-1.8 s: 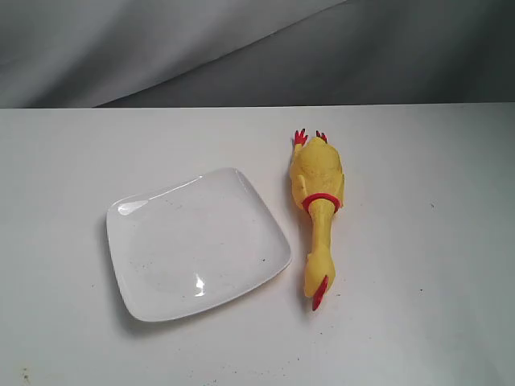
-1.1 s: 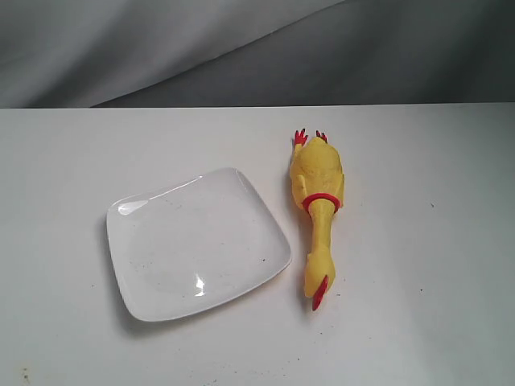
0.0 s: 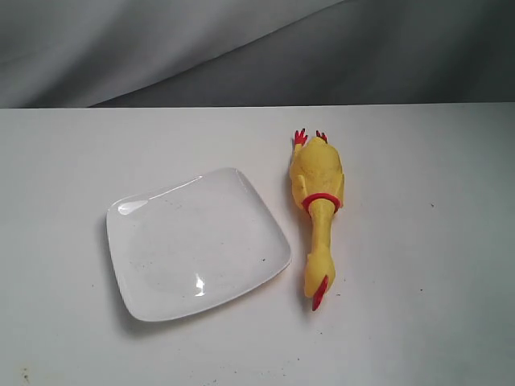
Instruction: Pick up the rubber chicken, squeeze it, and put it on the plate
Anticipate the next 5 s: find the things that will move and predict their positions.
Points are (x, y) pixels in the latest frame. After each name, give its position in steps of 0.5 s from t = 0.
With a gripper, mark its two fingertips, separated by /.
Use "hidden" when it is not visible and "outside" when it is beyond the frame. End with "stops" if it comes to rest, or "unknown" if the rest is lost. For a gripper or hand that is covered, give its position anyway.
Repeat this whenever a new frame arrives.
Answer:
yellow rubber chicken: (319, 207) (319, 207) (319, 207) (316, 188) (319, 162) (284, 203) (246, 247) (250, 232) (254, 216) (254, 207) (253, 205)
robot's left gripper: outside outside outside outside outside outside outside outside (143, 111)/(172, 208) (193, 147)/(197, 209) (192, 149)/(197, 206)
robot's right gripper: outside (362, 181)/(367, 180) (304, 225)/(337, 217) (319, 229)/(328, 227) (359, 163)/(366, 155) (355, 213)/(359, 205) (312, 269)/(315, 258) (318, 265)/(321, 255) (316, 247)/(319, 238) (298, 245)/(302, 237) (297, 242)/(301, 234)

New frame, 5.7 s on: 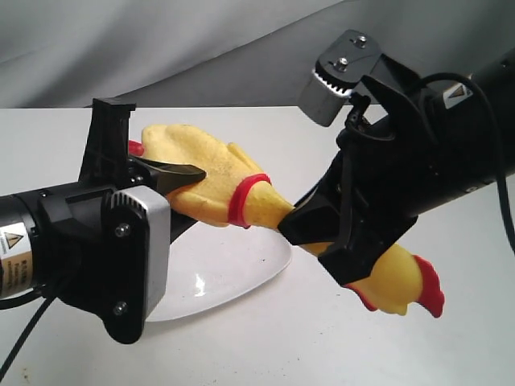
yellow rubber chicken: (251, 203) (253, 207) (254, 212) (257, 211) (247, 218) (241, 209) (243, 209) (246, 216) (233, 201) (216, 180) (214, 183)
robot's left gripper: (177, 156)/(177, 194) (149, 123)/(158, 195) (165, 139)/(172, 202) (167, 140)/(174, 203) (203, 151)/(205, 232) (196, 160)/(199, 214) (173, 126)/(184, 216) (176, 142)/(184, 205) (166, 130)/(179, 204) (53, 57)/(117, 145) outside
robot's right gripper: (285, 233)/(289, 226) (286, 238)/(290, 231) (293, 249)/(296, 242) (294, 251)/(297, 244) (297, 249)/(300, 243) (290, 240)/(293, 234) (290, 243)/(294, 237) (294, 251)/(297, 245) (292, 244)/(295, 238) (262, 168)/(267, 164) (255, 203)/(259, 199)

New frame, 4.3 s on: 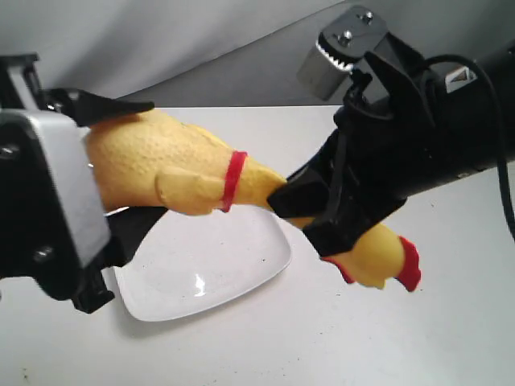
yellow rubber chicken: (213, 180) (219, 179) (193, 195) (185, 216) (184, 220) stops
robot's left gripper: (127, 97)/(159, 178) outside outside stops
robot's right gripper: (278, 206)/(282, 201) (262, 190)/(267, 186) (235, 214)/(238, 210) (222, 239)/(225, 236) (222, 232)/(241, 207) (281, 21)/(281, 21) outside outside outside outside outside

